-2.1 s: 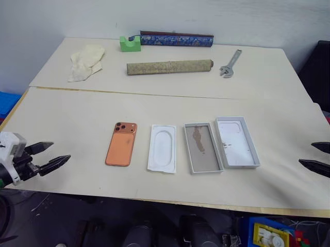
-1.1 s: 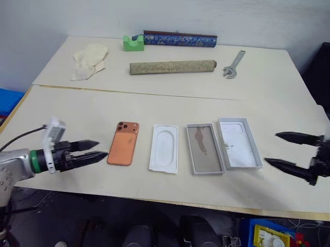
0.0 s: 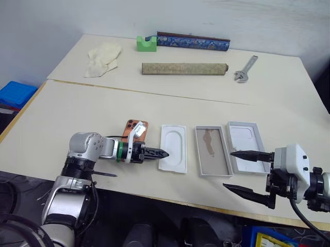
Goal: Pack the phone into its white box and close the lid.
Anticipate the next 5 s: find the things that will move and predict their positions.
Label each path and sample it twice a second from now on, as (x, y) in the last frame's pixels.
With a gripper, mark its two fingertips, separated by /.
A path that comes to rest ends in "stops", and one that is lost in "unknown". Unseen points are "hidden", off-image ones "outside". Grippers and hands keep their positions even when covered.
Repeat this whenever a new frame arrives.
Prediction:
orange phone: (132, 141) (131, 142) (126, 143) (127, 143) (128, 142) (127, 142) (127, 142) (122, 143) (121, 143) (119, 144) (121, 143)
white insert tray: (173, 149) (179, 149) (158, 154) (160, 141) (180, 141) (196, 150) (197, 155) (193, 153) (193, 150) (192, 149) (195, 150)
white box base with brown interior: (213, 151) (211, 151) (204, 150) (198, 153) (199, 153) (199, 153) (197, 153) (193, 151) (193, 151) (192, 150) (195, 151)
white box lid with phone picture: (248, 148) (246, 147) (240, 144) (242, 145) (244, 146) (243, 146) (242, 145) (237, 143) (237, 143) (235, 142) (238, 144)
left gripper: (169, 155)/(167, 155) (166, 152)/(165, 153) (145, 156)/(144, 157) (148, 147)/(146, 148) (166, 144)/(165, 145) (184, 150)/(182, 151) (185, 152)/(182, 149) (163, 166)/(159, 147) (160, 162)/(157, 140) (146, 158)/(142, 138) (122, 152)/(117, 145)
right gripper: (223, 184)/(230, 153) (214, 190)/(220, 161) (202, 182)/(203, 166) (188, 180)/(190, 174) (195, 187)/(198, 168) (217, 186)/(226, 158) (207, 176)/(216, 153) (196, 153)/(200, 145) (190, 138)/(192, 135) (188, 142)/(189, 139) (165, 152)/(167, 150)

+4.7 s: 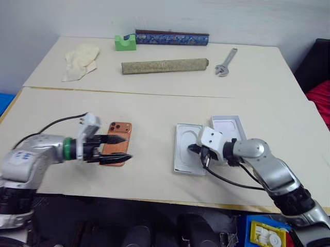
orange phone: (117, 144) (125, 142) (131, 143) (131, 142) (162, 139) (202, 136) (195, 143) (194, 147) (196, 149) (199, 151) (199, 151)
white insert tray: (189, 148) (198, 151) (201, 154) (202, 155) (201, 153) (199, 149) (195, 150) (194, 150) (196, 151) (199, 151) (199, 151)
white box base with brown interior: (189, 149) (198, 152) (201, 155) (202, 157) (201, 154) (199, 151) (195, 151) (194, 152) (196, 152) (199, 152) (199, 152)
white box lid with phone picture: (232, 140) (242, 146) (246, 150) (248, 152) (245, 148) (240, 144) (237, 141) (236, 141) stops
left gripper: (133, 156)/(127, 139) (114, 150)/(111, 149) (128, 147)/(123, 149) (135, 148)/(131, 150) (167, 148)/(163, 150) (206, 148)/(202, 151) (199, 156)/(196, 157) (201, 159)/(197, 160) (192, 161)/(186, 156) (178, 165)/(171, 149) (167, 165)/(165, 139)
right gripper: (187, 148)/(189, 146) (151, 155)/(152, 152) (141, 155)/(142, 151) (144, 152)/(145, 149) (177, 155)/(183, 144) (216, 161)/(228, 137) (217, 160)/(231, 138) (217, 158)/(231, 137) (216, 158)/(229, 137) (214, 159)/(227, 138) (216, 146)/(229, 136)

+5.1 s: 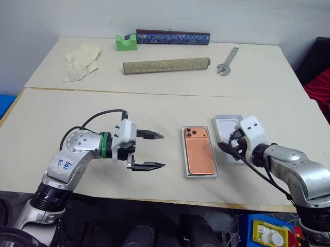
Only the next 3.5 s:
orange phone: (199, 151) (199, 150) (195, 150) (190, 150) hidden hidden hidden hidden
white insert tray: (199, 151) (199, 151) (195, 151) (190, 151) hidden hidden hidden hidden
white box base with brown interior: (199, 152) (199, 152) (195, 151) (190, 151) (193, 152) (196, 152) (200, 153) (203, 153)
white box lid with phone picture: (235, 140) (232, 135) (177, 148) (165, 148) (178, 149) (191, 151) (196, 152) (202, 151)
left gripper: (166, 165)/(164, 137) (166, 161)/(163, 134) (154, 153)/(150, 129) (145, 155)/(138, 132) (165, 147)/(161, 135) (186, 140)/(183, 138) (177, 150)/(175, 148) (179, 152)/(178, 150)
right gripper: (217, 144)/(229, 136) (218, 144)/(222, 140) (174, 153)/(179, 151) (161, 146)/(166, 149) (185, 153)/(192, 150) (208, 161)/(218, 151) (201, 184)/(204, 179) (207, 181)/(208, 179)

